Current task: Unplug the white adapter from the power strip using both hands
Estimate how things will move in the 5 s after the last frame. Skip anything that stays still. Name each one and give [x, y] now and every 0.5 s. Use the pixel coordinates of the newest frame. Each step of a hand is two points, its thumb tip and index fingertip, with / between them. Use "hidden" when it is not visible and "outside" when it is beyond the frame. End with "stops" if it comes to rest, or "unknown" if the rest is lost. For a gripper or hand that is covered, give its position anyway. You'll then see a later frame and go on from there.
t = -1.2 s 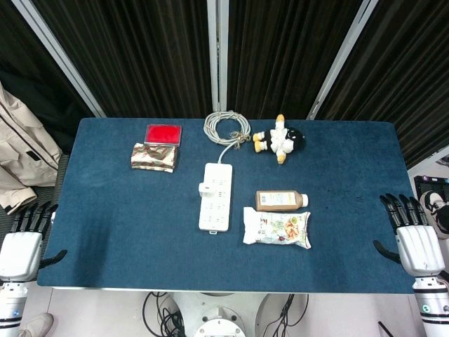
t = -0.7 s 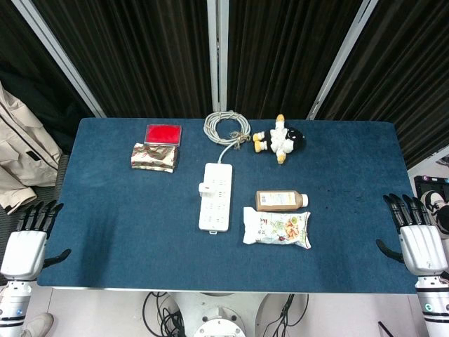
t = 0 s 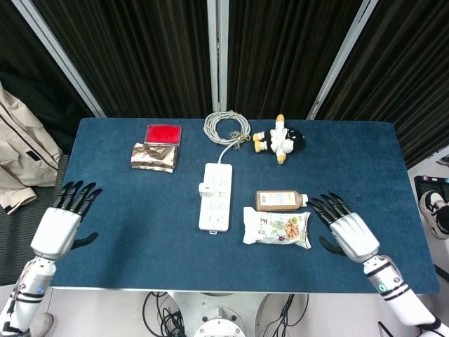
white adapter: [207, 190] [207, 190] [207, 190] [207, 190] [207, 190] [207, 190] [207, 189] [206, 188] [206, 187] [202, 181] [182, 187]
left robot hand: [98, 234]/[102, 190] [165, 209]/[187, 172] [201, 197]/[222, 173] [203, 200]/[223, 178] [205, 200]/[220, 184] [208, 198]/[217, 188] [209, 197]/[216, 187] [209, 196]/[215, 186] [208, 195]/[214, 185] [205, 188]/[211, 175] [175, 192]/[182, 175]
right robot hand: [320, 237]/[307, 203] [260, 242]/[236, 214] [241, 243]/[216, 217] [237, 244]/[213, 218] [235, 243]/[212, 218] [234, 242]/[211, 218] [234, 242]/[211, 218] [234, 243]/[211, 218] [234, 243]/[212, 218] [236, 242]/[213, 217] [249, 232]/[227, 203]

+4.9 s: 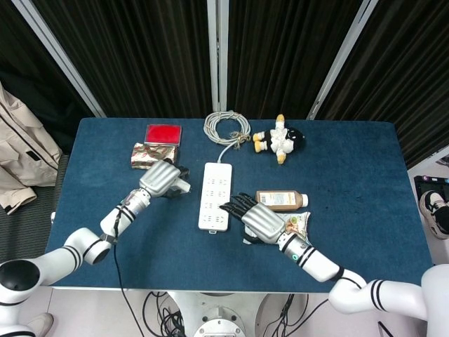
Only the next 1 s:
white adapter: [180, 186] [191, 194] [191, 194]
left robot hand: [180, 192]/[187, 178] [142, 189]/[150, 152] [52, 216]/[39, 176]
right robot hand: [243, 234]/[219, 206] [291, 213]/[276, 181] [366, 222]/[364, 184]

